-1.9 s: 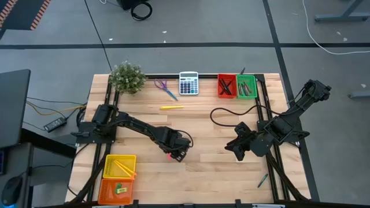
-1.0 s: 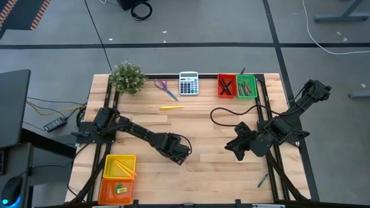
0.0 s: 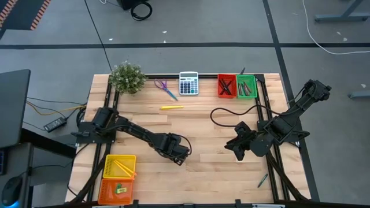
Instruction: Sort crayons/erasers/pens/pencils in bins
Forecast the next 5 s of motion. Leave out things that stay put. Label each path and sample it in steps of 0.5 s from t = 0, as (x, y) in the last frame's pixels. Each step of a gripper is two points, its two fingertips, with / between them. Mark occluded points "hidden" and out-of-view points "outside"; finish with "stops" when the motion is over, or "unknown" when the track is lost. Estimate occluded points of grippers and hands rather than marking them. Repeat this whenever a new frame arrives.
robot's left gripper: (171, 153)/(173, 155) (174, 152)/(176, 153) (165, 155)/(167, 158) (145, 172)/(146, 176) (120, 191)/(120, 195) (116, 190)/(117, 195) (120, 193)/(121, 197) (120, 191)/(121, 198) (119, 178)/(120, 187) (150, 140)/(152, 146) (166, 106)/(167, 111)
robot's right gripper: (225, 147)/(227, 144) (225, 147)/(227, 143) (224, 145)/(226, 142) (224, 145)/(226, 142) (224, 144)/(226, 140) (223, 142)/(224, 138) stops

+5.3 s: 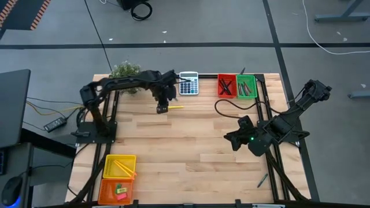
yellow pen: (172, 107) (172, 107) (172, 107) (173, 107) (173, 107) (181, 103) (193, 95) (206, 85) (219, 76) (223, 79) (222, 80)
robot's left gripper: (168, 104)/(168, 108) (165, 105)/(166, 109) (167, 105)/(167, 109) (167, 107)/(167, 111) (168, 108)/(168, 110) (169, 108)/(170, 110) (205, 89)/(205, 90) (217, 87)/(218, 87) (221, 83)/(222, 83) (221, 80)/(222, 81) (220, 84)/(221, 85)
robot's right gripper: (224, 137)/(227, 134) (222, 129)/(225, 128) (222, 131)/(225, 130) (222, 132)/(225, 130) (222, 132)/(225, 130) (222, 132)/(225, 130) (220, 138)/(223, 137) (227, 135)/(230, 134) (228, 133)/(231, 132) (227, 129)/(229, 128) (226, 126)/(228, 125)

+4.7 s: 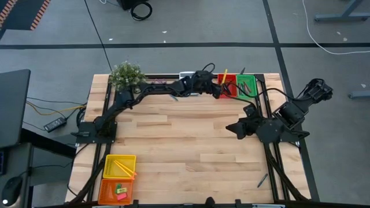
yellow pen: (223, 81) (222, 80) (227, 80) (229, 86) (230, 86) (230, 86) (231, 86) (227, 84) stops
robot's left gripper: (221, 85)/(222, 85) (221, 85)/(221, 85) (226, 87)/(226, 87) (227, 92)/(227, 93) (227, 93)/(227, 94) (227, 93)/(227, 94) (225, 93)/(226, 94) (213, 90)/(215, 93) (201, 99)/(202, 102) (195, 102)/(197, 106) (193, 96)/(195, 99)
robot's right gripper: (226, 128)/(229, 126) (225, 121)/(228, 120) (236, 81)/(240, 81) (228, 81)/(234, 80) (228, 81)/(233, 80) (229, 81)/(230, 81) (231, 80)/(232, 80) (224, 79)/(224, 79) (222, 79)/(222, 78) (222, 81)/(223, 81) (223, 82)/(226, 80)

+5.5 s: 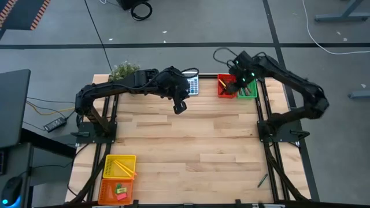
robot's left gripper: (188, 94)/(189, 96) (187, 94)/(188, 96) (187, 115)/(188, 116) (184, 136)/(184, 137) (191, 147)/(192, 147) (194, 148)/(195, 149) (197, 149)/(198, 149) (197, 150)/(198, 150) (195, 155)/(196, 156) stops
robot's right gripper: (229, 89)/(232, 87) (241, 130)/(242, 127) (245, 158)/(244, 154) (257, 183)/(255, 178) (265, 188)/(262, 184) (265, 184)/(262, 179) (263, 183)/(260, 179) (263, 188)/(260, 184) (262, 184)/(259, 180) (260, 183)/(257, 180) (258, 181)/(256, 179)

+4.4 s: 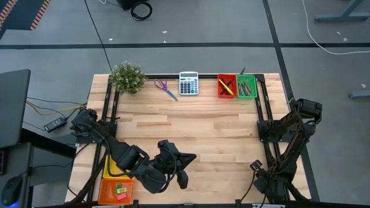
robot's left gripper: (196, 155)/(196, 156) (196, 155)/(196, 155) (196, 155)/(196, 155) (196, 155)/(196, 155) (196, 155)/(196, 156) (197, 156)/(197, 156) (198, 157)/(199, 158) (198, 156)/(198, 157) (198, 155)/(198, 156) (197, 151)/(197, 152) (196, 147)/(196, 147)
robot's right gripper: (261, 183)/(258, 180) (258, 182)/(255, 179) (257, 181)/(256, 179) (258, 180)/(257, 179) (257, 183)/(256, 181) (240, 170)/(239, 168) (229, 137)/(230, 135) (232, 102)/(233, 101) (240, 86)/(241, 85) stops

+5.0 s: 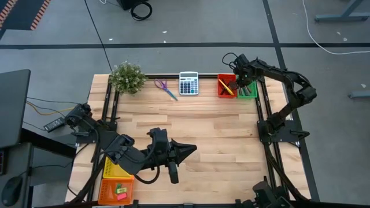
robot's left gripper: (196, 147)/(196, 147) (195, 147)/(196, 147) (198, 138)/(198, 138) (171, 105)/(171, 105) (163, 108)/(163, 108) (149, 111)/(149, 111) (149, 114)/(149, 114) (149, 109)/(149, 110) stops
robot's right gripper: (241, 84)/(242, 84) (242, 84)/(243, 84) (241, 84)/(243, 83) (238, 78)/(241, 78) (230, 90)/(230, 90) (231, 97)/(231, 97) (228, 109)/(228, 109) (226, 113)/(226, 113) stops

